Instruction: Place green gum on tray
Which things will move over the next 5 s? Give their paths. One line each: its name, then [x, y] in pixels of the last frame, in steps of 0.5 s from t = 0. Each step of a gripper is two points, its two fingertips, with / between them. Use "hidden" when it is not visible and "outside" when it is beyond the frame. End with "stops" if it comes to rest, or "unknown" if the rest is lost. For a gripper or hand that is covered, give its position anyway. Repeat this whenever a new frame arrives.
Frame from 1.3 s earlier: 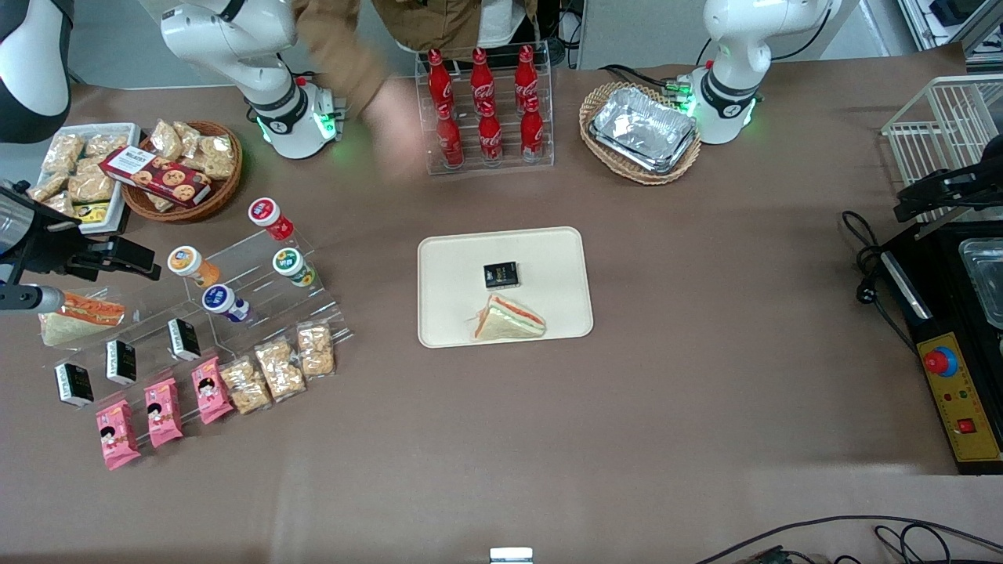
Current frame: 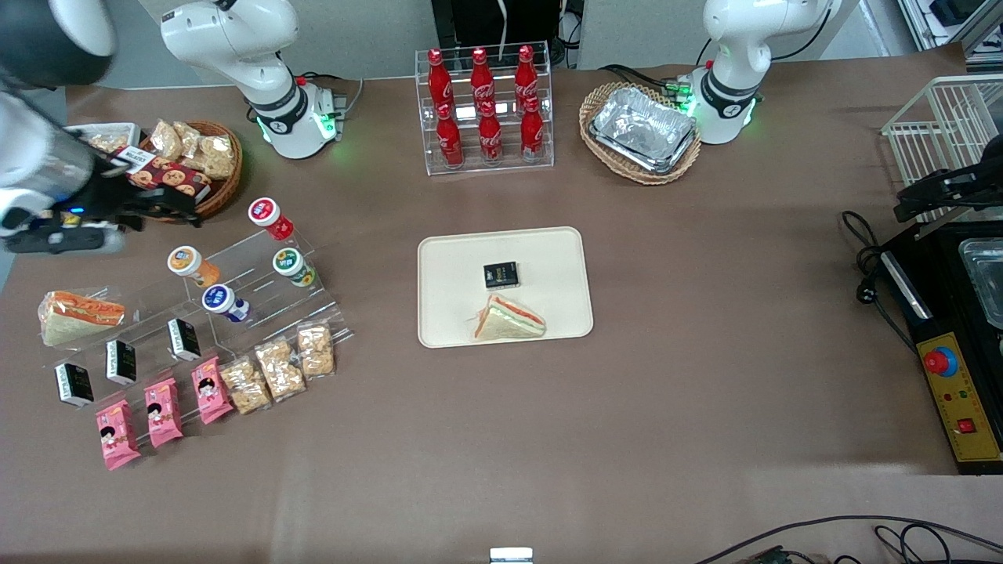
green-lidded gum bottle: [293, 266] [293, 266] [293, 266] [293, 267] [290, 272] [272, 275] [238, 271] [298, 263] [357, 255] [410, 252] [434, 258]
gripper: [146, 225]/[199, 221] [214, 242]/[262, 238] [244, 253]/[288, 248] [268, 266]/[310, 260] [278, 269]/[309, 263] [255, 279]/[281, 272] [182, 264]/[213, 255] [170, 252]/[203, 244] [315, 249]/[347, 244] [397, 255]/[424, 253] [419, 266]/[444, 265]

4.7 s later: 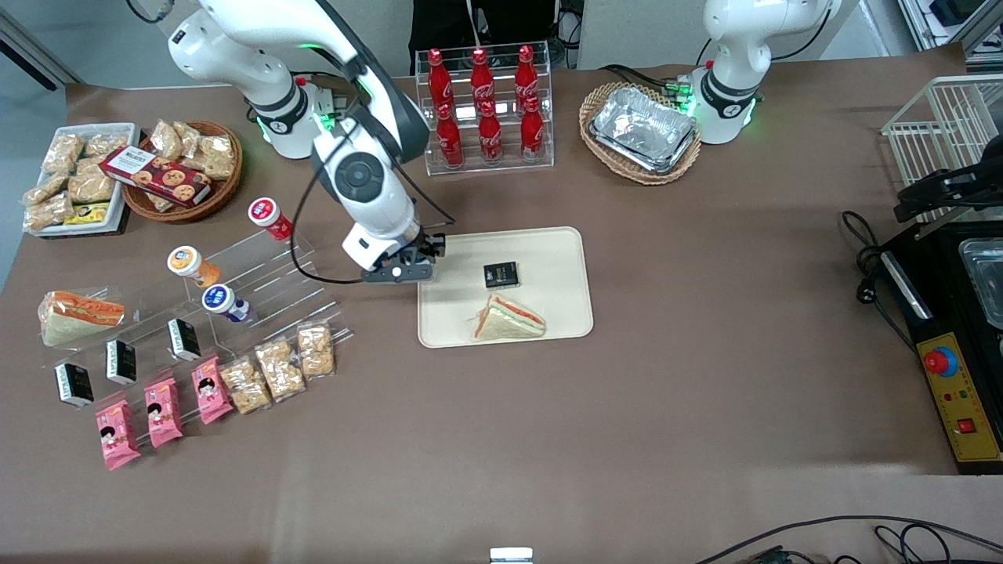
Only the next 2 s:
green-lidded gum bottle: [423, 255] [441, 260] [445, 268] stops
gripper: [408, 261]/[434, 259] [426, 265]/[451, 263] [435, 267]/[459, 266] [425, 268]/[463, 267] [320, 286]/[362, 280]

